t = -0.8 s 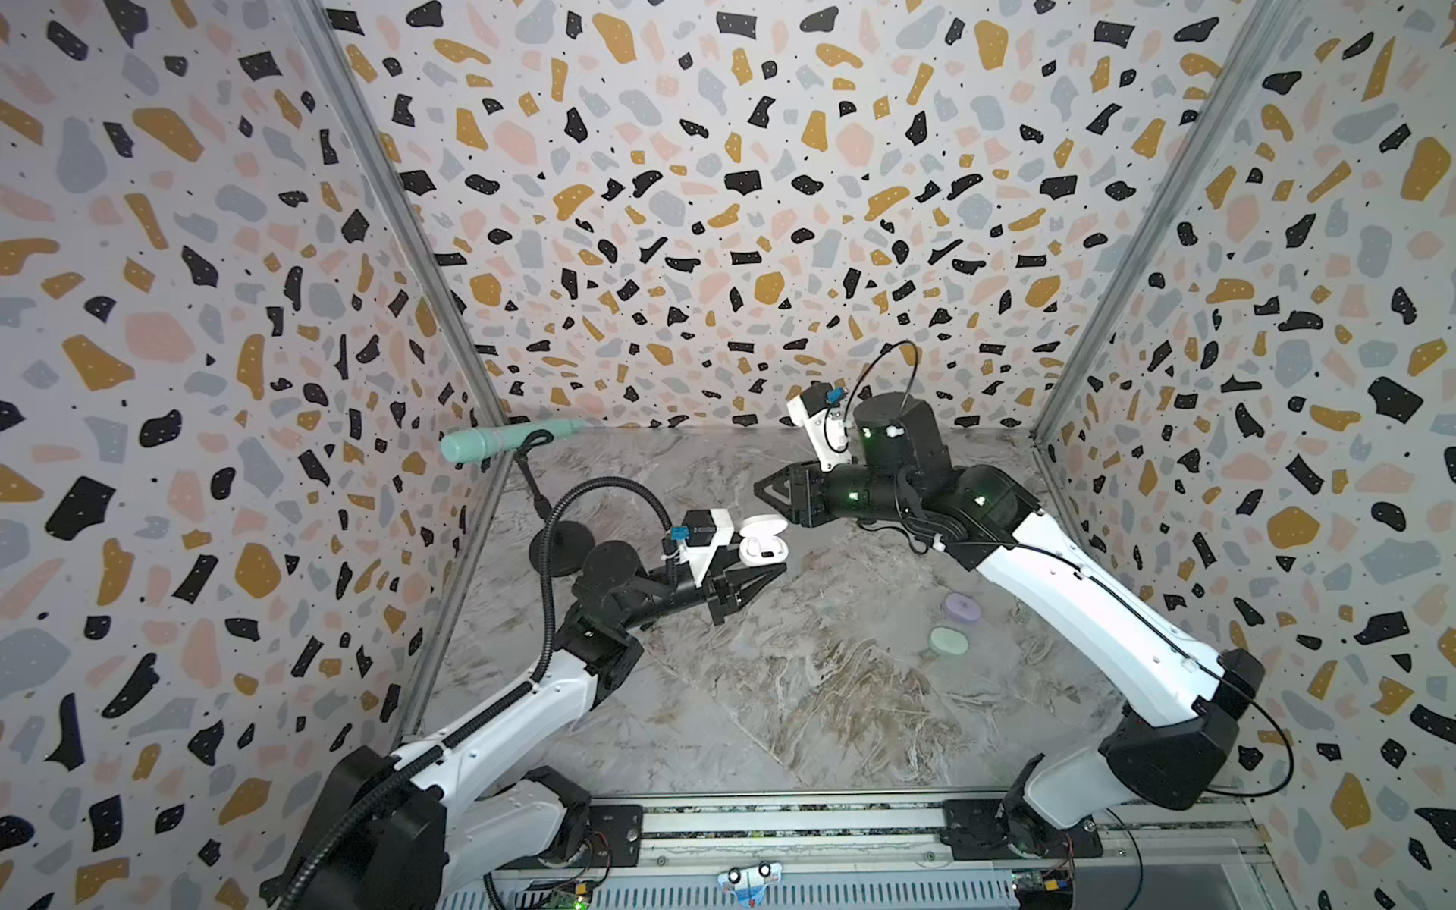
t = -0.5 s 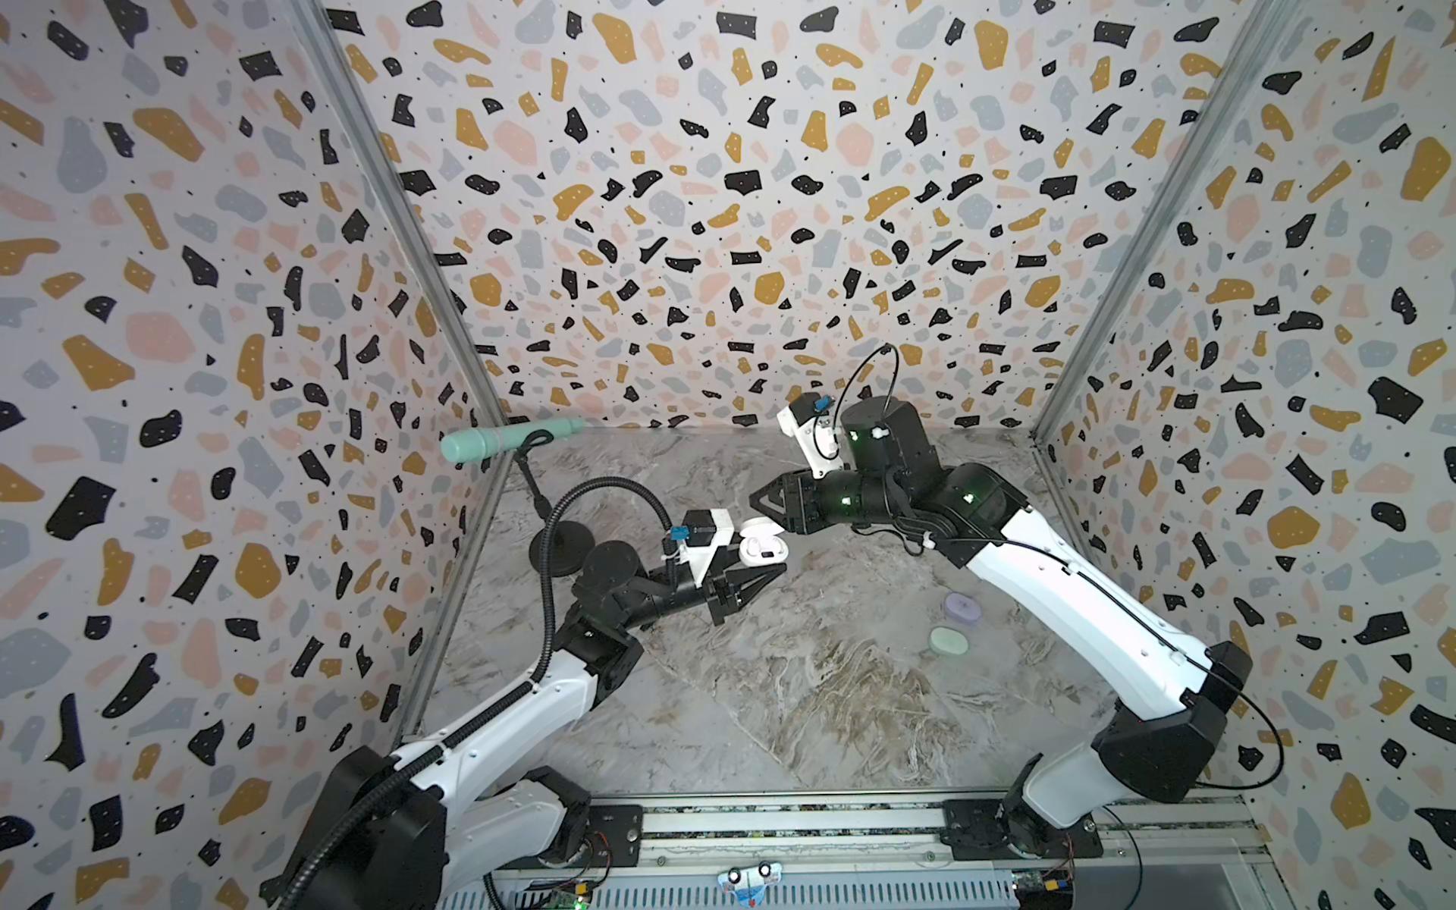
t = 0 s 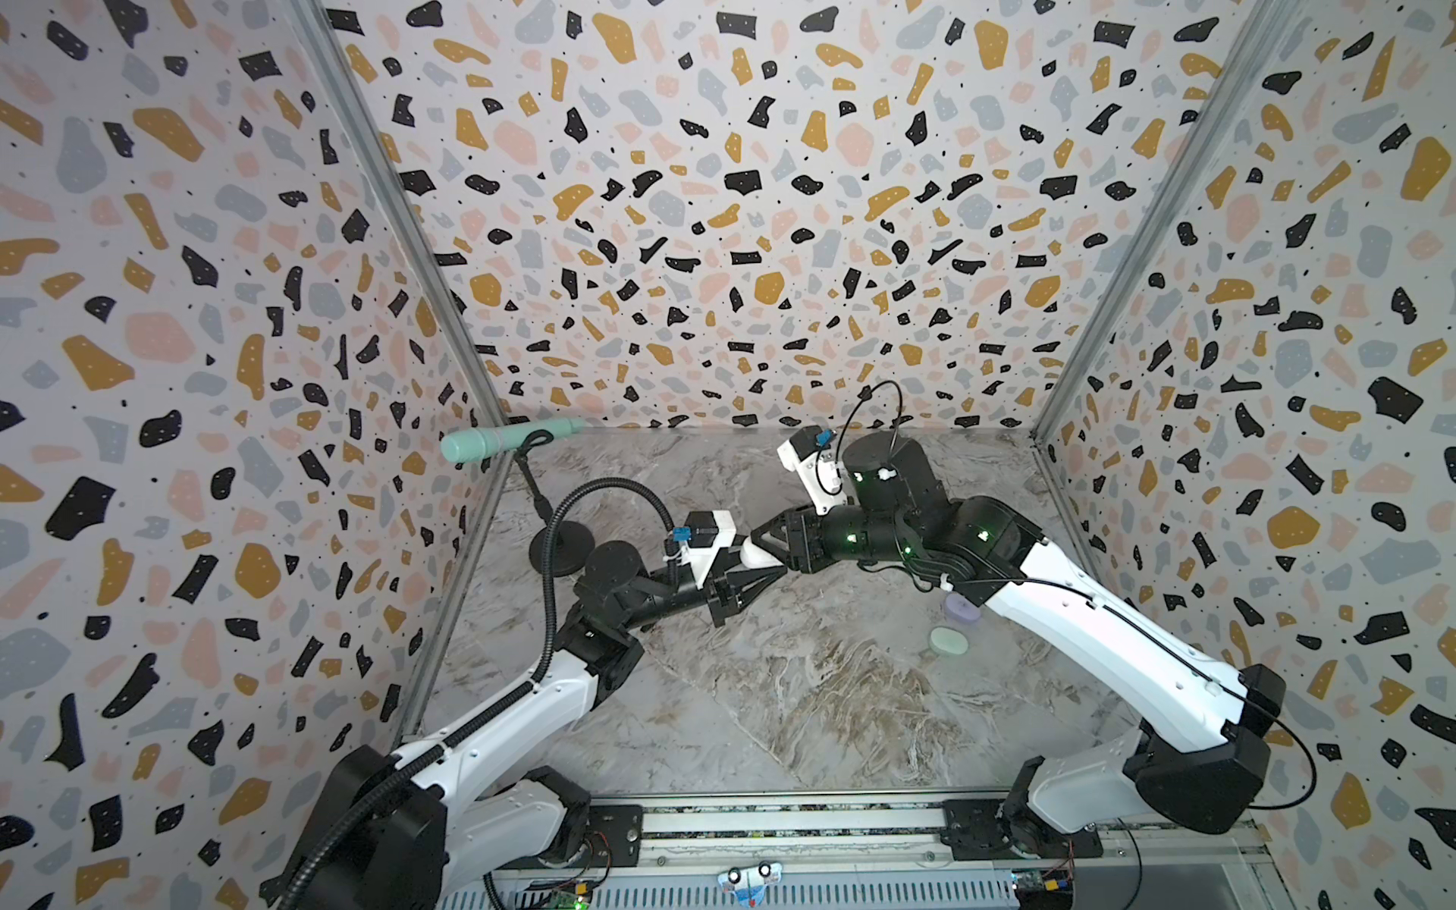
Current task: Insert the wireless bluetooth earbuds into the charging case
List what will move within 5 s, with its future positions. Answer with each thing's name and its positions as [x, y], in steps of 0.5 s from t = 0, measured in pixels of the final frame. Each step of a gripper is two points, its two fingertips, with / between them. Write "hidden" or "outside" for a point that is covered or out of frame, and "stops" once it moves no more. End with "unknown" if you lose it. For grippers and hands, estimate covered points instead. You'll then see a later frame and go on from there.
white charging case: [760, 551] [762, 551] [762, 549] [763, 549] [766, 550] [813, 542] [872, 572] hidden hidden hidden hidden
robot's left gripper: [773, 541]/[784, 566] [774, 542]/[785, 567] [775, 545]/[786, 570] [775, 545]/[786, 570] [773, 543]/[786, 570] [740, 532]/[778, 584] [695, 547]/[747, 578] [683, 547]/[737, 573] [682, 546]/[737, 572] [681, 546]/[736, 572] [634, 547]/[694, 563]
robot's right gripper: [751, 538]/[768, 532] [764, 532]/[799, 524] [739, 550]/[785, 538] [739, 555]/[776, 546] [741, 555]/[774, 546] [796, 541]/[828, 538] [861, 570]/[894, 573] [886, 615]/[917, 621] [887, 622]/[919, 628] [879, 627]/[923, 633] [881, 579]/[936, 582]

